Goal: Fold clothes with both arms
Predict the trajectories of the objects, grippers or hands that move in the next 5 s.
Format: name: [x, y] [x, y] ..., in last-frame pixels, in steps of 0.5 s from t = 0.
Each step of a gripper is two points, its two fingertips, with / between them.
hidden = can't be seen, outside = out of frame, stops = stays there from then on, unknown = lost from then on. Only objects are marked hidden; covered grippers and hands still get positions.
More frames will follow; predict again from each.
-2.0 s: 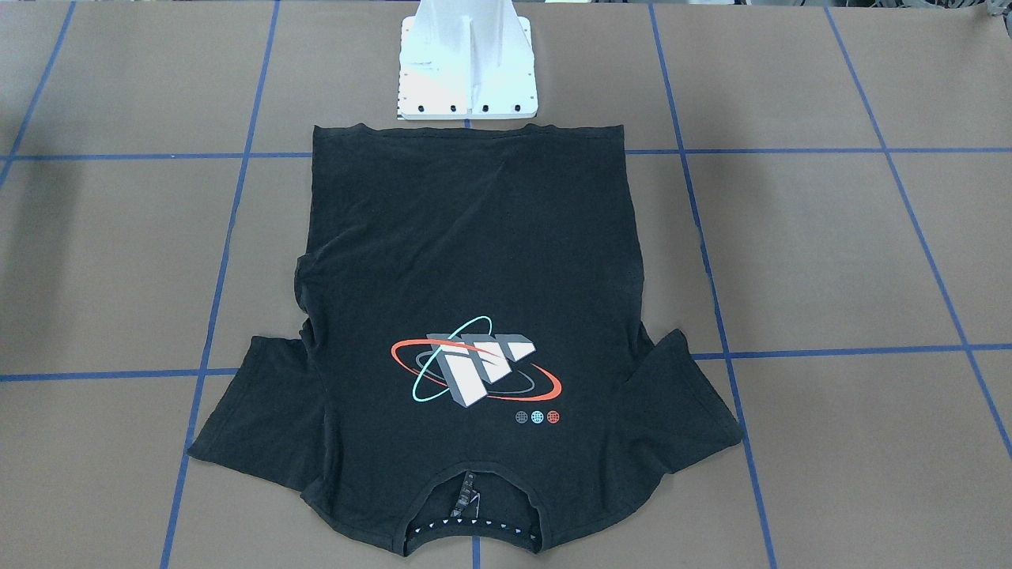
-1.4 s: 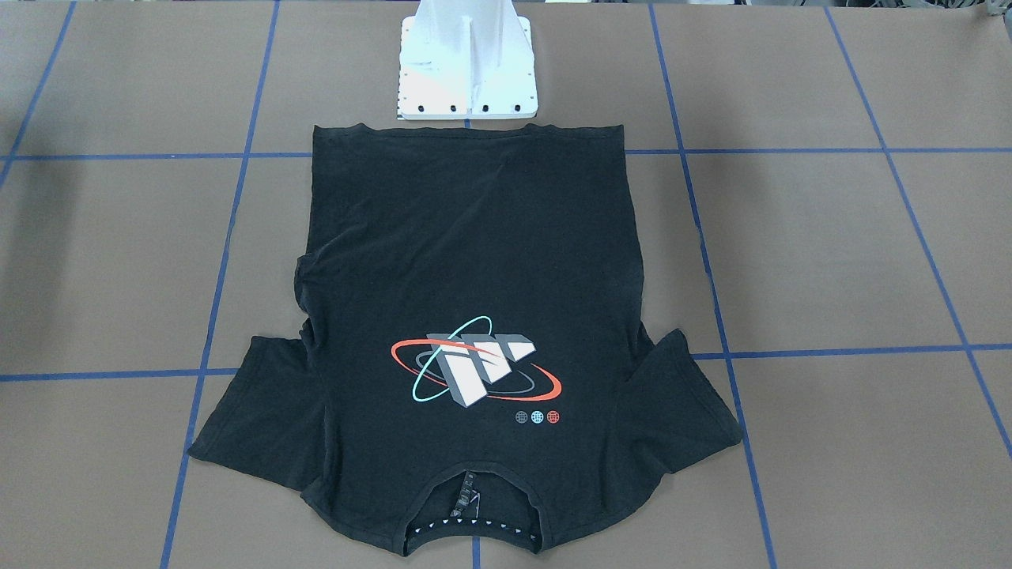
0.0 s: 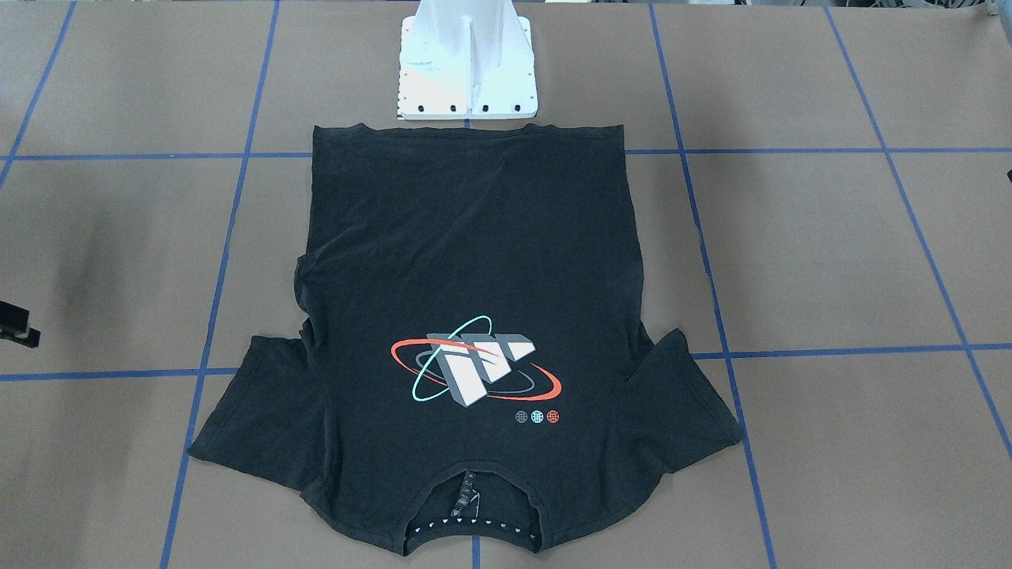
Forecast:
robot's right gripper: [31, 334]/outside [127, 406]/[64, 417] [177, 431]/[113, 447] [198, 439]/[137, 456] [211, 441]/[154, 456] [219, 443]/[167, 456] [212, 446]/[180, 454] [198, 449]/[197, 449] [230, 435]/[230, 435] [337, 411]/[337, 411] [385, 414]/[385, 414]

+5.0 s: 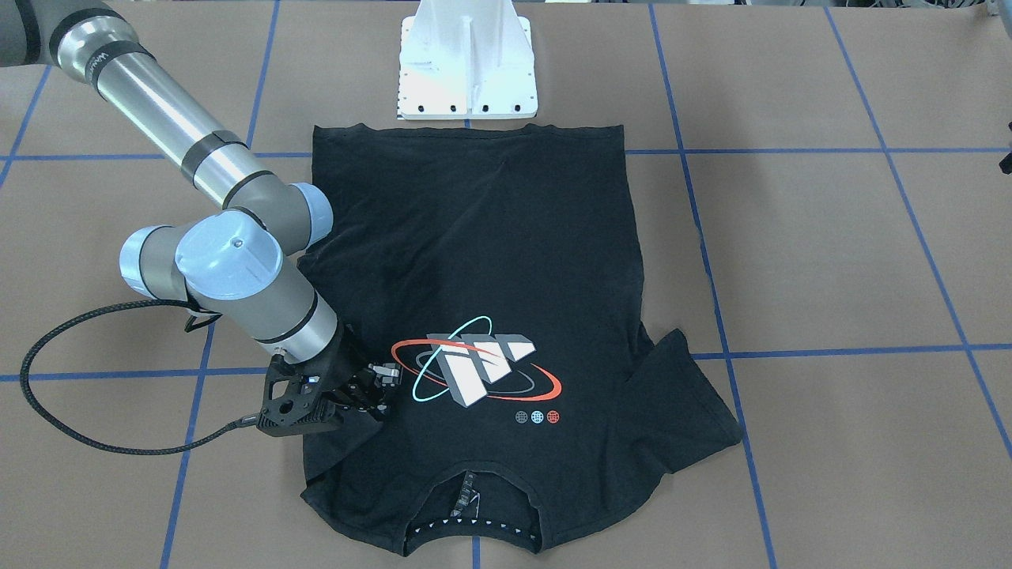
robot's left gripper: outside/[1002, 172] outside/[991, 208] [934, 301]/[871, 278] [844, 388]/[789, 368] [803, 430]/[757, 420] [763, 430]/[732, 424] [753, 433]/[730, 429] [751, 439]/[728, 435] [744, 436]/[724, 433] [740, 434]/[740, 434] [754, 412]/[753, 412]
robot's right gripper: [385, 414]/[384, 414] [409, 413]/[391, 414] [416, 352]/[360, 358] [356, 279]/[303, 290] [341, 271]/[288, 282] [342, 273]/[289, 283] [342, 273]/[289, 283] [344, 273]/[292, 283] stops

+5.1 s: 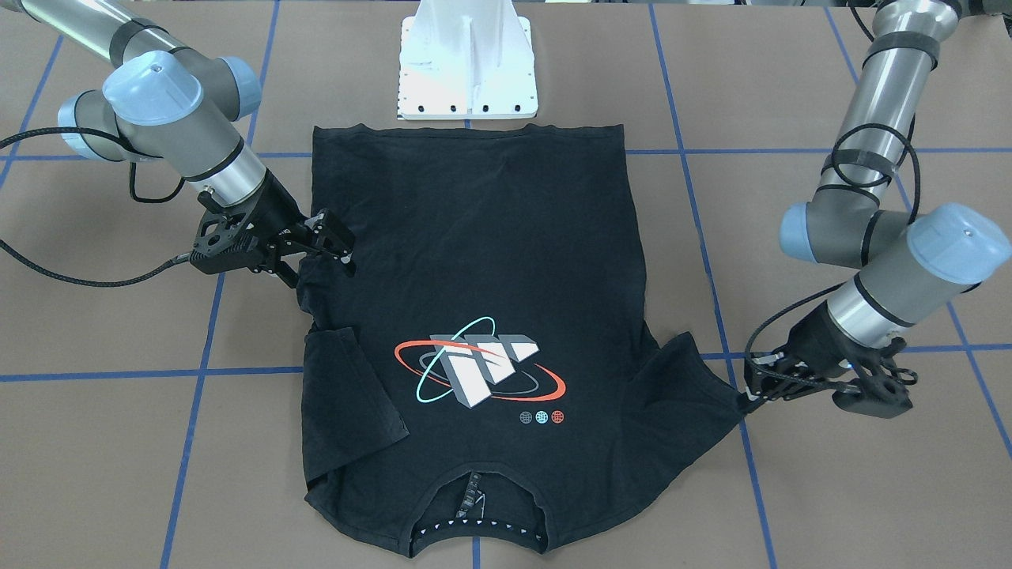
robot's left gripper: [744, 408]/[743, 408] [655, 388]/[654, 388] [576, 378]/[576, 378] [561, 382]/[560, 382] [582, 353]/[543, 349] [595, 294]/[556, 285] [612, 272]/[573, 262] [611, 256]/[572, 244] [615, 251]/[575, 238] stops
robot's right gripper: [352, 273]/[299, 284] [351, 275]/[298, 285] [348, 280]/[295, 289] [348, 284]/[296, 292] [357, 265]/[307, 268] [357, 193]/[310, 186] [341, 150]/[298, 141] [333, 139]/[293, 127] [337, 135]/[304, 118] stops

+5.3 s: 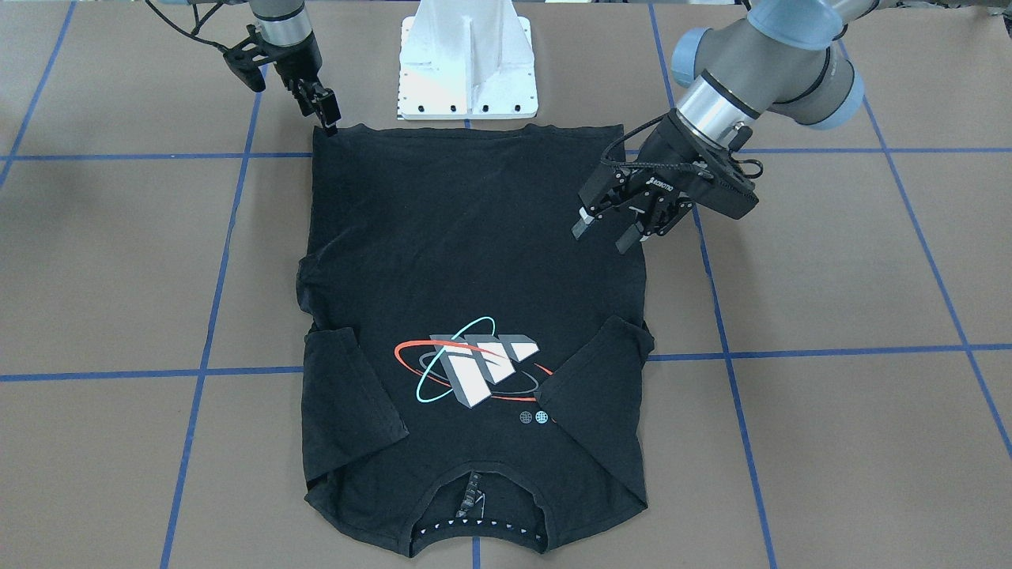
robot's left gripper: [618, 252]/[577, 239] [621, 252]/[581, 240] [625, 251]/[584, 239] [629, 251]/[588, 240] [630, 252]/[590, 241] [630, 251]/[590, 240] [635, 222]/[599, 219] [656, 159]/[625, 163] [637, 135]/[612, 142] [632, 132]/[612, 139] [630, 129]/[612, 135]
robot's right gripper: [332, 135]/[310, 116] [327, 133]/[310, 118] [327, 132]/[313, 120] [326, 133]/[314, 123] [323, 133]/[315, 126] [319, 129]/[319, 129] [318, 124]/[318, 124] [320, 117]/[320, 117] stops

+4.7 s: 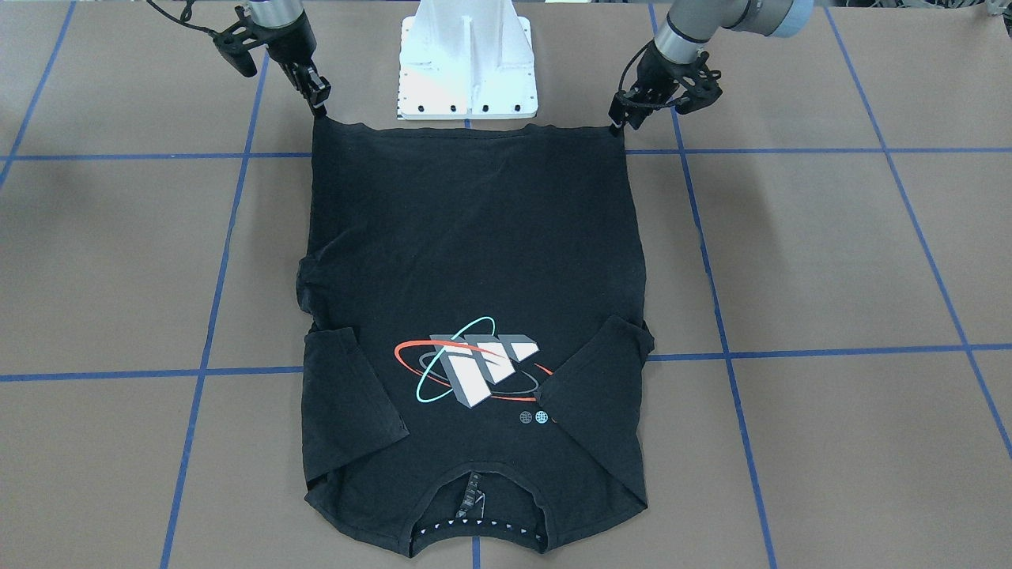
black printed T-shirt: [476, 332] [476, 332] [476, 332] [476, 332] [476, 331] [476, 322] [476, 310] [476, 307] [476, 334] [476, 364] [476, 385]
robot's left gripper: [630, 130]/[611, 136] [629, 128]/[612, 134] [627, 128]/[612, 134] [618, 131]/[618, 131] [616, 118]/[616, 118] [619, 102]/[619, 102] [622, 70]/[622, 70] [633, 87]/[633, 87] [666, 160]/[666, 160] [687, 248]/[687, 248] [704, 333]/[704, 333]
robot's right gripper: [321, 116]/[321, 116] [321, 116]/[321, 116] [321, 116]/[321, 116] [321, 116]/[321, 116] [322, 115]/[322, 115] [321, 100]/[321, 100] [313, 83]/[313, 83] [299, 117]/[299, 117] [265, 168]/[265, 167] [241, 261]/[241, 261] [249, 335]/[249, 335]

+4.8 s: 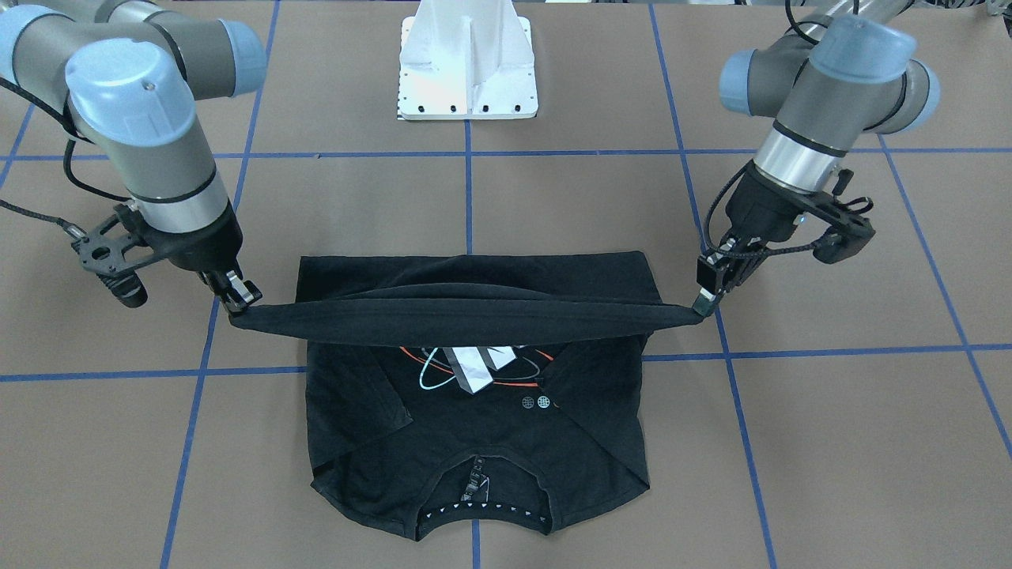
black printed T-shirt: [476, 384] [476, 387] [481, 390] [488, 394] [492, 398] stops
robot's left gripper: [700, 310]/[700, 310] [705, 370]/[705, 370] [718, 407]/[718, 407] [725, 417]/[725, 417] [732, 437]/[732, 437] [735, 462]/[729, 466] [745, 464]/[728, 477] [741, 450]/[724, 462] [749, 441]/[731, 454] stops
robot's right gripper: [239, 310]/[238, 309] [259, 385]/[259, 385] [274, 417]/[274, 417] [290, 440]/[290, 439] [287, 458]/[287, 457] [295, 462]/[295, 462] [328, 451]/[305, 427] [336, 343]/[310, 323] [335, 312]/[311, 289] [337, 306]/[315, 282] [337, 299]/[315, 277]

